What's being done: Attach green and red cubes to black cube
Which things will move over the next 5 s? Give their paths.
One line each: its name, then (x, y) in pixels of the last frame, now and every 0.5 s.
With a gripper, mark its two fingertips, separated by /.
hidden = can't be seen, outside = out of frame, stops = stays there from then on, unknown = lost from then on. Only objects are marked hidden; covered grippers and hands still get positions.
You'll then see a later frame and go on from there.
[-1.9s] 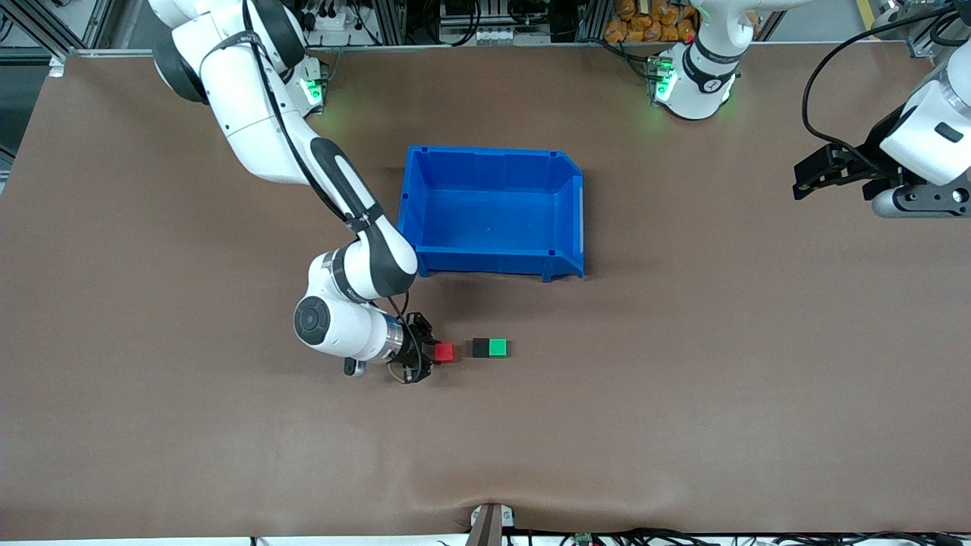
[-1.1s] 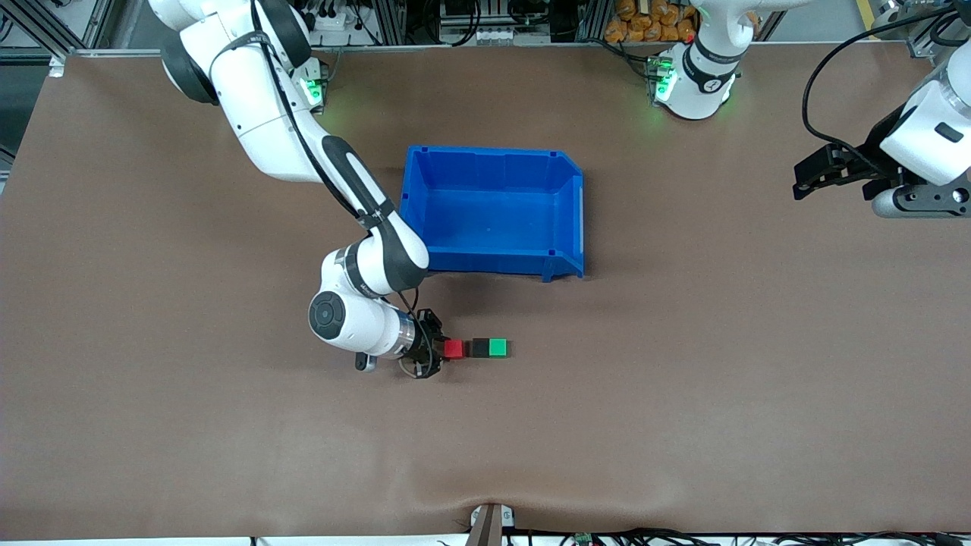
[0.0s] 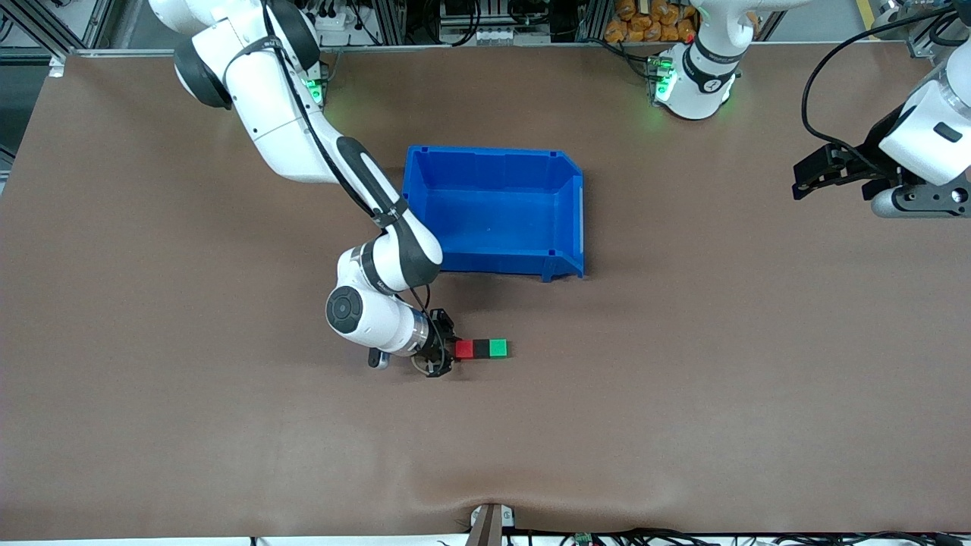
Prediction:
left gripper: (460, 359)/(460, 340) (461, 360)/(461, 340) (461, 361)/(461, 340) (461, 363)/(461, 339) (460, 367)/(461, 335) (459, 370)/(460, 330) (458, 372)/(460, 328) (457, 375)/(459, 331) (454, 377)/(456, 332) (449, 378)/(450, 333) (439, 378)/(441, 333)

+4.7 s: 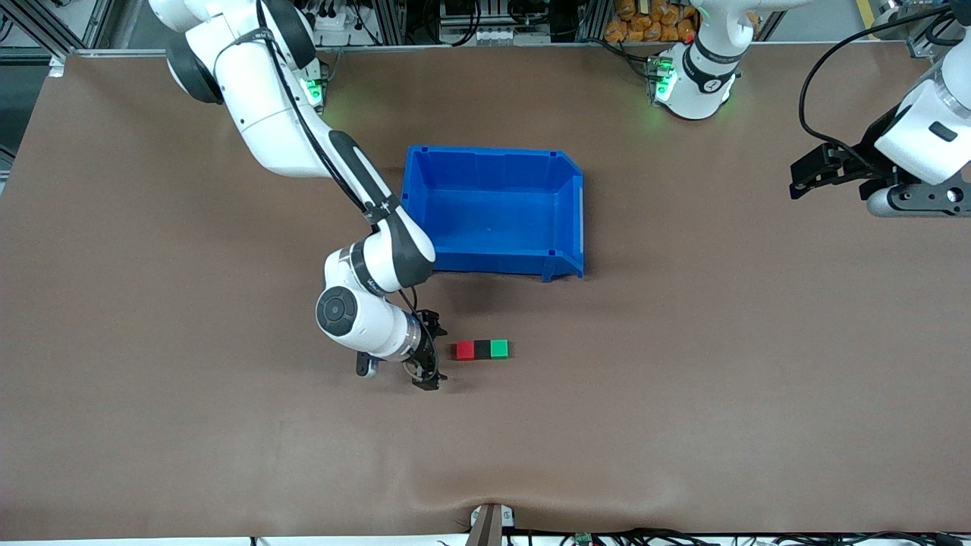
left gripper: (446, 378)/(448, 334) (435, 378)/(436, 333) (423, 379)/(425, 332) (410, 375)/(408, 328) (396, 370)/(391, 323) (381, 365)/(370, 317) (356, 365)/(343, 317) (342, 358)/(320, 312) (322, 355)/(298, 312) (303, 353)/(276, 312) (284, 347)/(254, 309)

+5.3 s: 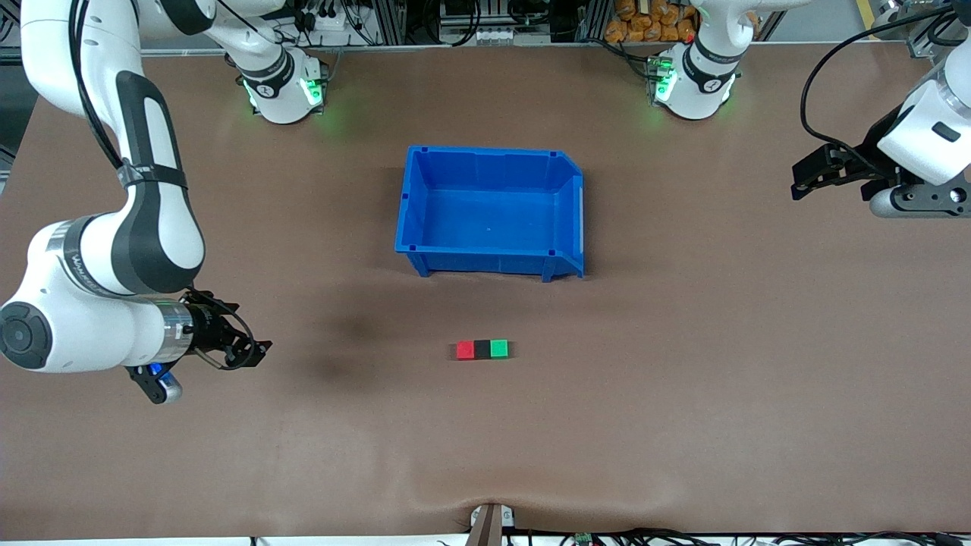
left gripper: (272, 343)/(240, 306) (252, 335)/(217, 303) (232, 326)/(194, 300) (212, 314)/(173, 293) (196, 303)/(158, 287) (180, 290)/(144, 282) (164, 273)/(129, 270) (149, 256)/(113, 255) (134, 239)/(98, 236) (120, 222)/(83, 217) (108, 205)/(65, 198)

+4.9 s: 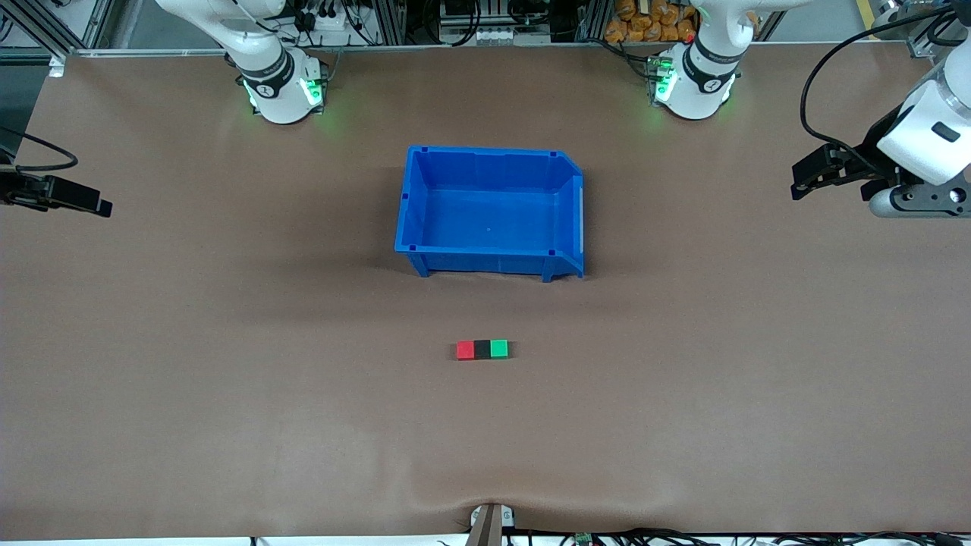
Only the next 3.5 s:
left gripper: (111, 209)/(71, 202) (100, 196)/(50, 190) (99, 188)/(33, 187) (102, 187)/(36, 186) (106, 185)/(39, 185) (114, 181)/(47, 182) (120, 184)/(53, 187) (118, 187)/(50, 191)

